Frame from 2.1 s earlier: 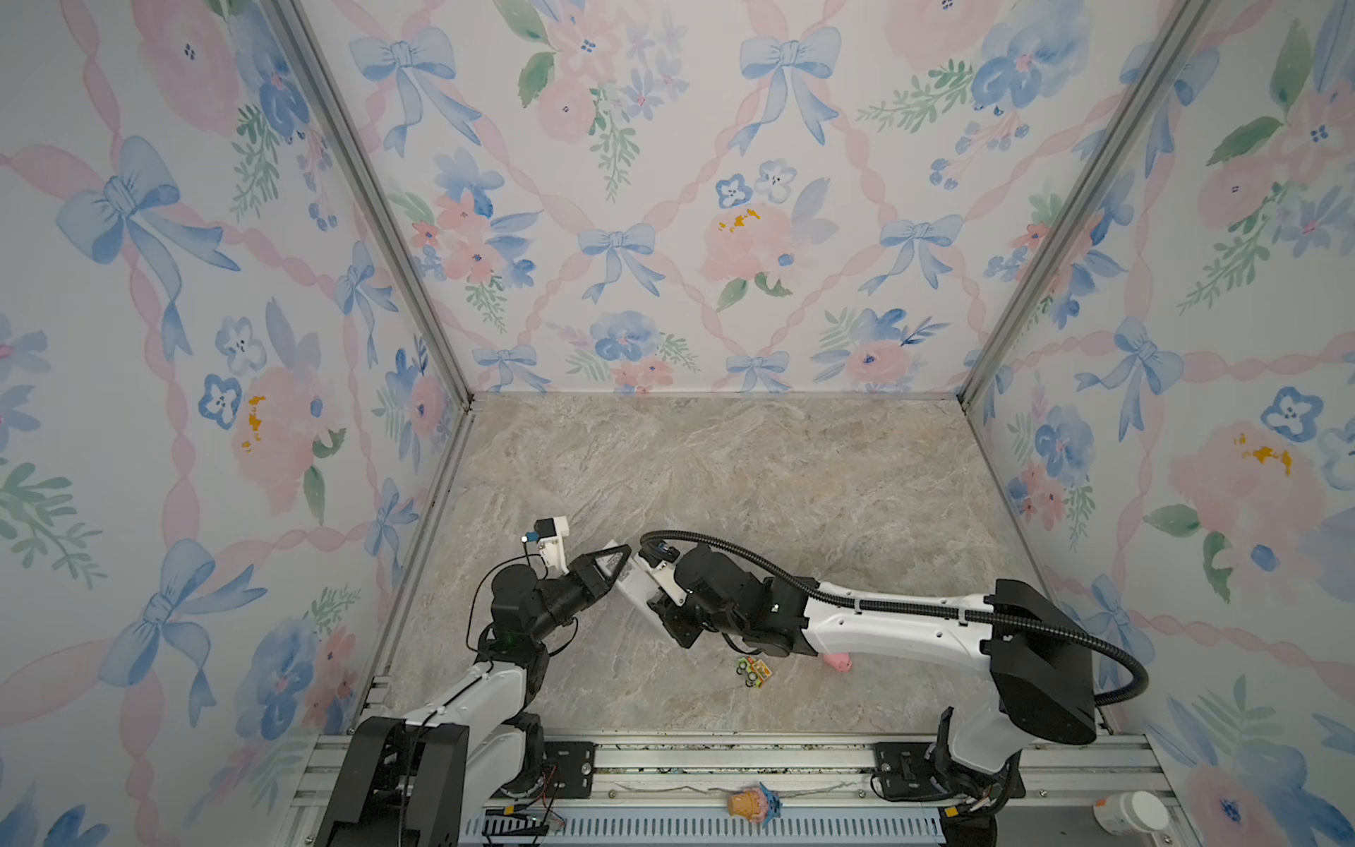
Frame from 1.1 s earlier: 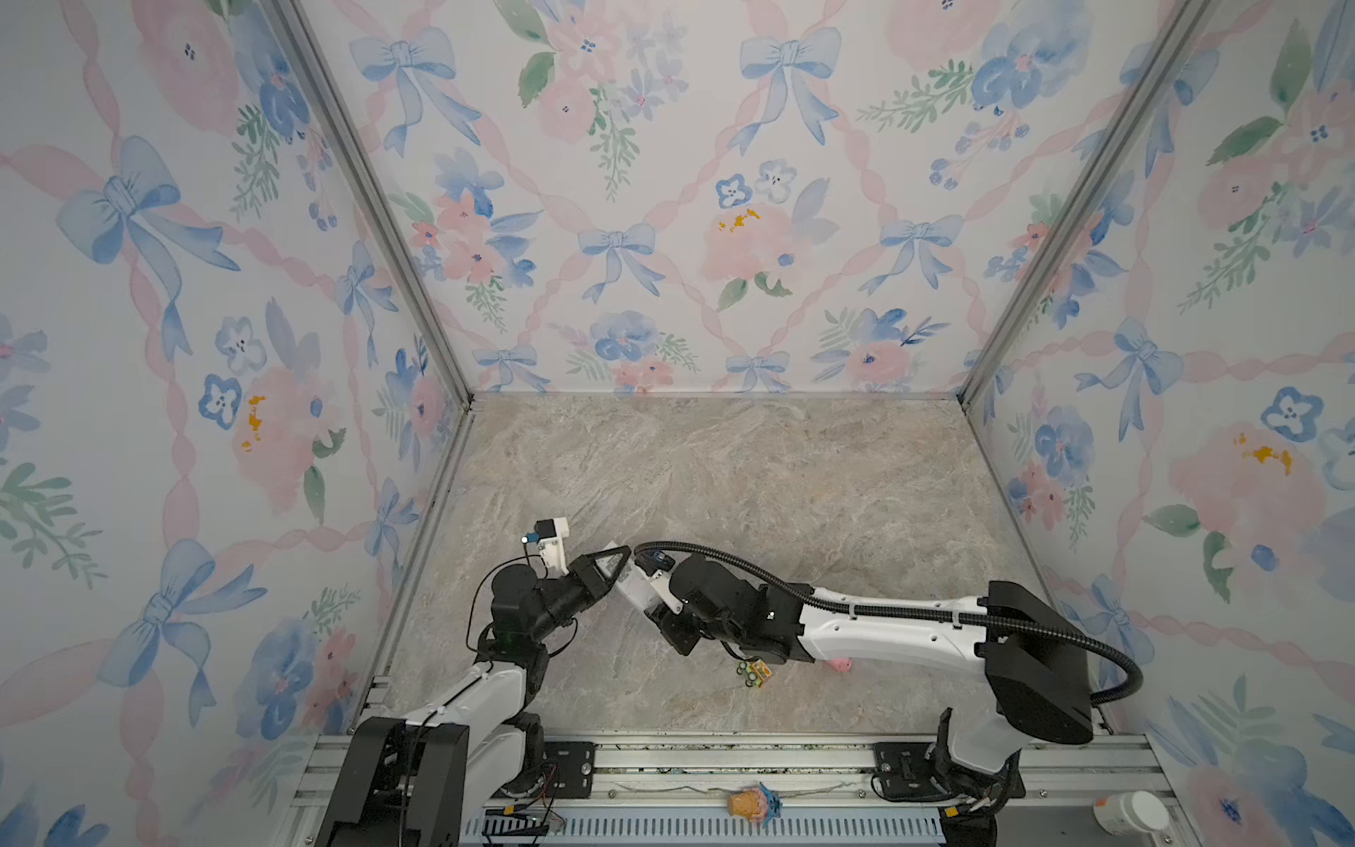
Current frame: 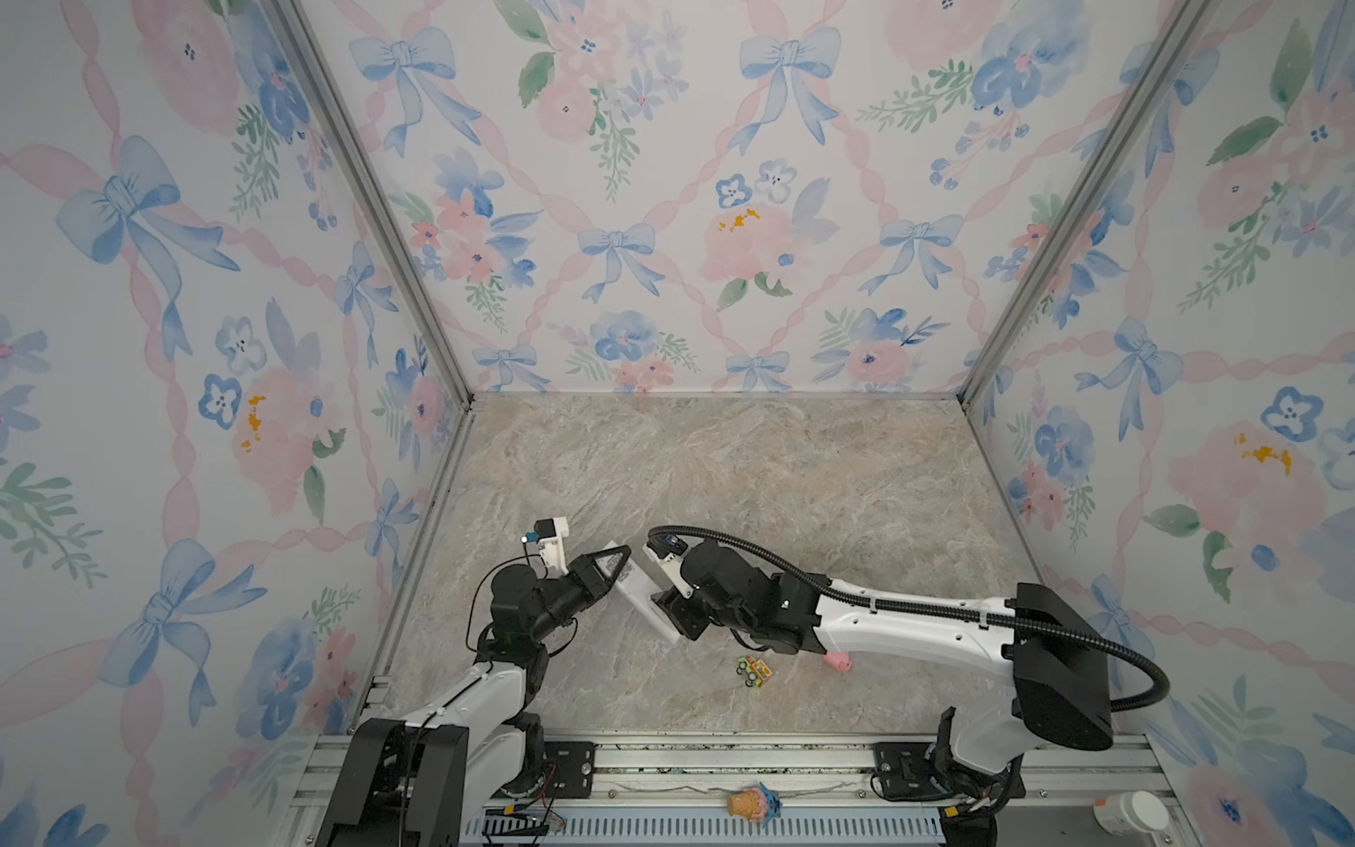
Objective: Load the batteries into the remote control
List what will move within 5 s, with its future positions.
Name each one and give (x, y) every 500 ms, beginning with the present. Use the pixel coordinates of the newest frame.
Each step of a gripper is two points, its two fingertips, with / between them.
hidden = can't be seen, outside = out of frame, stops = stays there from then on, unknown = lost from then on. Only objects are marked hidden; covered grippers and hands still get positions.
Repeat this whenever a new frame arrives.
white remote control: (644, 593) (641, 593) (639, 591) (635, 593) (629, 593) (625, 587) (625, 556) stops
robot's left gripper: (626, 555)/(628, 552) (622, 554)/(625, 552) (618, 554)/(621, 551) (607, 559)/(610, 554) (600, 565)/(602, 559) (596, 564)/(598, 558) (592, 573)/(609, 537) (590, 569)/(608, 538) (583, 575)/(607, 543) (574, 575)/(605, 544) (560, 575)/(598, 548)
robot's right gripper: (654, 597)/(676, 573) (652, 606)/(673, 583) (648, 621)/(679, 579) (649, 622)/(675, 585) (649, 626)/(671, 587) (655, 612)/(665, 591) (663, 597)/(664, 595) (682, 588)/(687, 583) (715, 561)/(730, 547) (757, 547)/(784, 530) (798, 538)/(837, 525)

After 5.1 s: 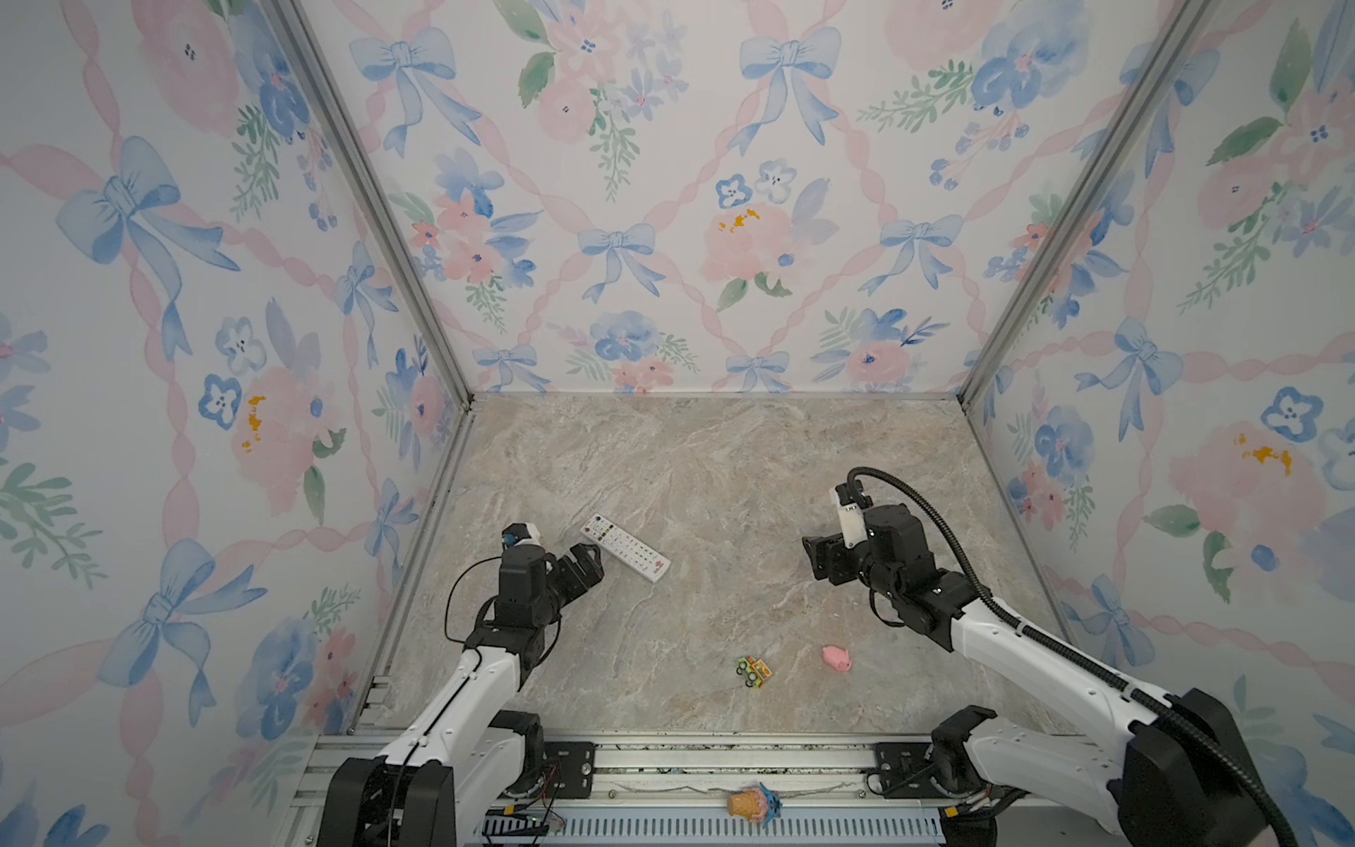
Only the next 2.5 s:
robot's left gripper: (557, 575)/(597, 549) (539, 569)/(583, 543) (506, 562)/(552, 531) (492, 534)/(544, 511) (504, 523)/(557, 510) (515, 519)/(568, 513)
robot's right gripper: (805, 540)/(846, 528) (838, 529)/(889, 525) (870, 509)/(925, 512) (874, 510)/(928, 513) (872, 510)/(925, 512) (883, 506)/(937, 512)

